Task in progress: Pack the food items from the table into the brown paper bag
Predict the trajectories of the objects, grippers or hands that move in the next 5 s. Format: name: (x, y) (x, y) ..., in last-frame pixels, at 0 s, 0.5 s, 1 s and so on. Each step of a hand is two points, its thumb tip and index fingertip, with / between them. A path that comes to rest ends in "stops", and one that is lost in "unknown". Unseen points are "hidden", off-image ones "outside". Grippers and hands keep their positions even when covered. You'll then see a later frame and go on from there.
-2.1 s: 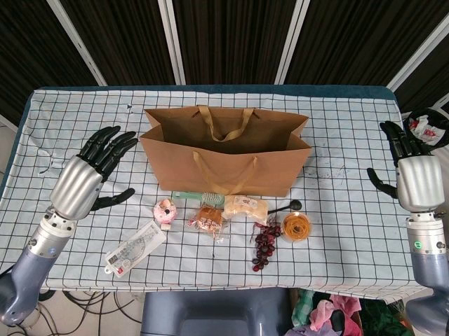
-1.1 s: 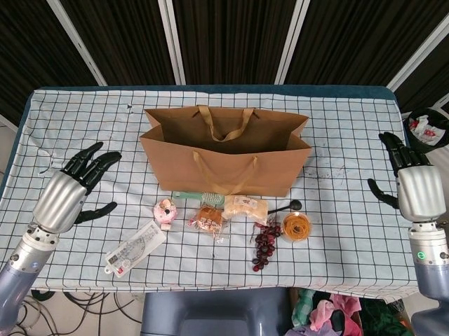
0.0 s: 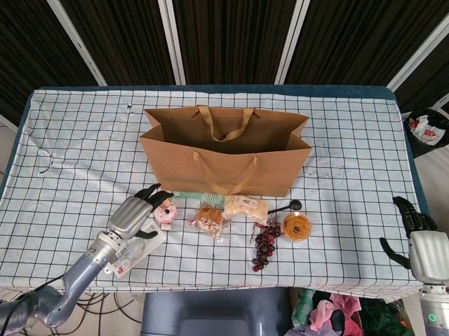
pink frosted donut: (165, 211) (165, 211) (165, 212) (165, 212) (162, 209) (166, 206) (177, 169) (193, 134) (199, 135) hidden hidden
left robot hand: (156, 233)/(172, 195) (165, 224)/(181, 190) (164, 225)/(180, 196) (164, 224)/(179, 198) (160, 221)/(175, 196) (163, 219)/(180, 194) (175, 184)/(190, 156) (192, 151)/(206, 118) (187, 155)/(203, 108) (155, 181)/(170, 134) (139, 240)/(159, 204)
right robot hand: (382, 239)/(394, 199) (380, 239)/(392, 198) (380, 238)/(392, 198) (380, 238)/(392, 198) (380, 237)/(393, 197) (387, 235)/(403, 195) (388, 235)/(403, 195) (386, 235)/(400, 196) stops

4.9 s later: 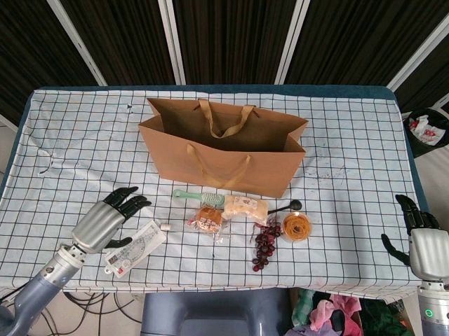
wrapped brown bun: (209, 220) (209, 220) (209, 220) (209, 220) (209, 221) (207, 220) (199, 210) (200, 162) (212, 130) (218, 130) hidden
left robot hand: (130, 239)/(150, 203) (173, 242)/(194, 209) (188, 237)/(209, 205) (198, 235)/(218, 204) (203, 233)/(222, 208) (201, 230)/(220, 208) (192, 221)/(213, 195) (193, 177)/(212, 145) (207, 145)/(224, 109) (211, 142)/(226, 98) (171, 162)/(183, 112)
right robot hand: (383, 235)/(396, 196) (390, 234)/(406, 194) (392, 233)/(409, 193) (392, 232)/(409, 193) (391, 232)/(408, 192) (393, 231)/(412, 192) (395, 230)/(414, 191) (393, 231)/(410, 192) (395, 231)/(412, 192) (396, 230)/(414, 192) (388, 234)/(403, 195)

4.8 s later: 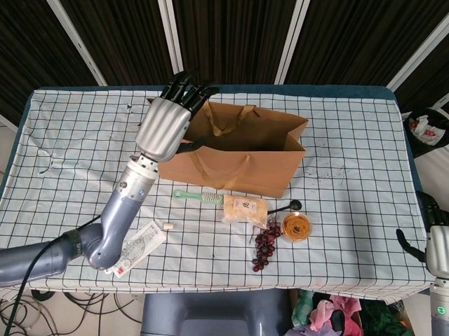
wrapped pale bread: (246, 210) (246, 210) (246, 210) (246, 210) (246, 210) (245, 210) (245, 209) (245, 207) (250, 200) (286, 178) (321, 136)
left robot hand: (204, 141)/(218, 90) (122, 193)/(130, 146) (67, 229)/(69, 186) (56, 238)/(51, 194) (49, 236)/(40, 192) (46, 234)/(36, 190) (45, 234)/(35, 189) (46, 235)/(36, 190) stops
right robot hand: (398, 230)/(417, 192) (373, 239)/(383, 199) (331, 246)/(329, 205) (276, 245)/(264, 204) (252, 237)/(240, 198) (246, 229)/(234, 195) (241, 224)/(232, 197) (239, 216)/(233, 197) (245, 205)/(241, 189) (283, 186)/(283, 165) (317, 145)/(320, 120)

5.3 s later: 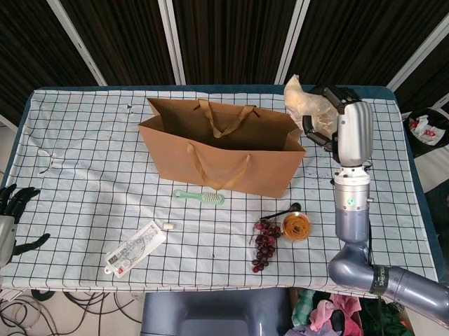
wrapped pale bread: (311, 110) (265, 110) (243, 127) hidden hidden hidden hidden hidden hidden hidden hidden
clear jar of orange snacks: (296, 227) (296, 227) (296, 227) (296, 227) (296, 227) (296, 227) (296, 227) (296, 226) (296, 223) (319, 198) (346, 150)
left robot hand: (48, 235)/(39, 190) (46, 234)/(36, 190) (42, 234)/(31, 190) (42, 233)/(30, 189) (46, 234)/(35, 190) stops
right robot hand: (307, 118)/(309, 92) (262, 114)/(261, 91) (241, 124)/(240, 95) (264, 130)/(272, 82) (337, 153)/(348, 108) (333, 223)/(326, 179) (308, 243)/(297, 202) (295, 244)/(285, 203) (294, 237)/(286, 201) (314, 213)/(316, 181) (337, 167)/(352, 132)

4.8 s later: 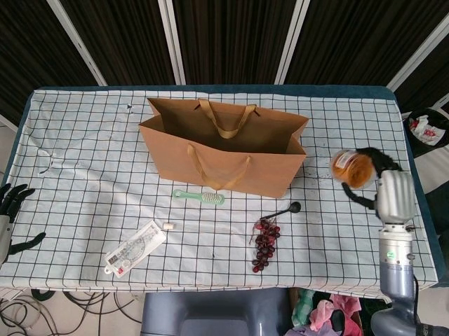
clear jar of orange snacks: (352, 169) (337, 123) (290, 112) (255, 125) hidden hidden hidden hidden hidden hidden hidden
right robot hand: (344, 184)/(356, 150) (327, 141)/(345, 104) (283, 131)/(295, 91) (252, 144)/(256, 102) (269, 142)/(282, 88) (322, 137)/(349, 92) (318, 201)/(317, 159) (299, 246)/(279, 209) (270, 259)/(244, 228) (267, 262)/(241, 231) (270, 260)/(246, 229)

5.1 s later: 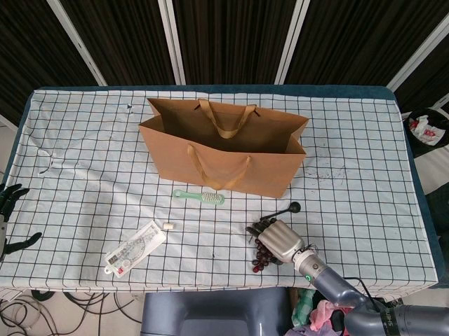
bunch of red grapes: (265, 244) (265, 246) (266, 247) (269, 242) (267, 245) (267, 239) (283, 206) (307, 155) (272, 131) (243, 128) (237, 136)
right robot hand: (270, 259)/(247, 229) (269, 256)/(252, 231) (268, 253)/(254, 233) (271, 249)/(257, 228) (271, 251)/(259, 231) (272, 246)/(263, 226) (290, 215)/(285, 193) (313, 162)/(313, 141) (279, 137)/(277, 117) (248, 134)/(245, 109) (240, 139)/(235, 110)

